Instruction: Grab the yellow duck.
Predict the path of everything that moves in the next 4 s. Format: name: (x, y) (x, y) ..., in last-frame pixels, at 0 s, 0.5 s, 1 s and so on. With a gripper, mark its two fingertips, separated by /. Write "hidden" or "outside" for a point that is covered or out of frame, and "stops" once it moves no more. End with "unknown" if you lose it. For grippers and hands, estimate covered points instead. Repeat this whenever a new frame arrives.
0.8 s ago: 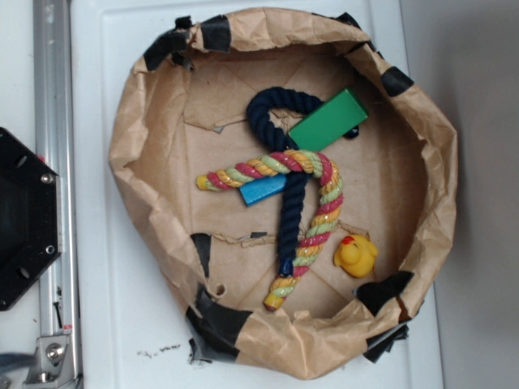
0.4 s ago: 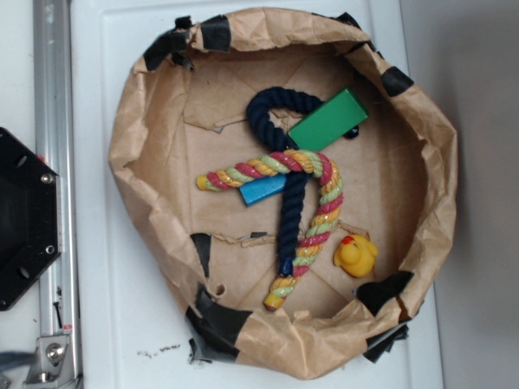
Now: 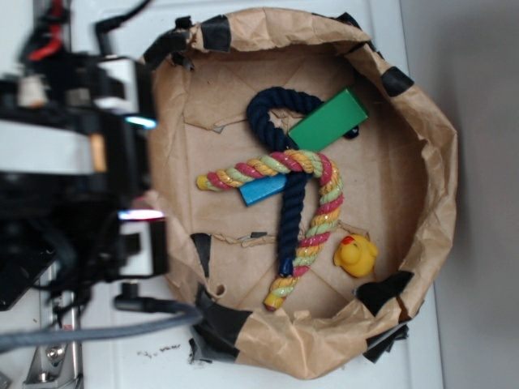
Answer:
yellow rubber duck: (355, 255) (355, 255) (355, 255) (355, 255) (352, 268) hidden hidden hidden hidden
green block: (328, 122) hidden hidden (328, 122) (328, 123) (332, 140) (338, 153) (342, 156) (342, 156)
multicolored rope: (292, 207) (292, 207) (292, 207) (292, 207) (287, 208) (276, 209) stops
robot's right gripper: (135, 125)/(138, 236) (309, 112)/(299, 199) (354, 159)/(351, 235) (366, 191)/(364, 267) (360, 220)/(352, 294) (325, 289)/(307, 361) (326, 303)/(303, 366) (312, 301)/(300, 336) (317, 221)/(307, 262)

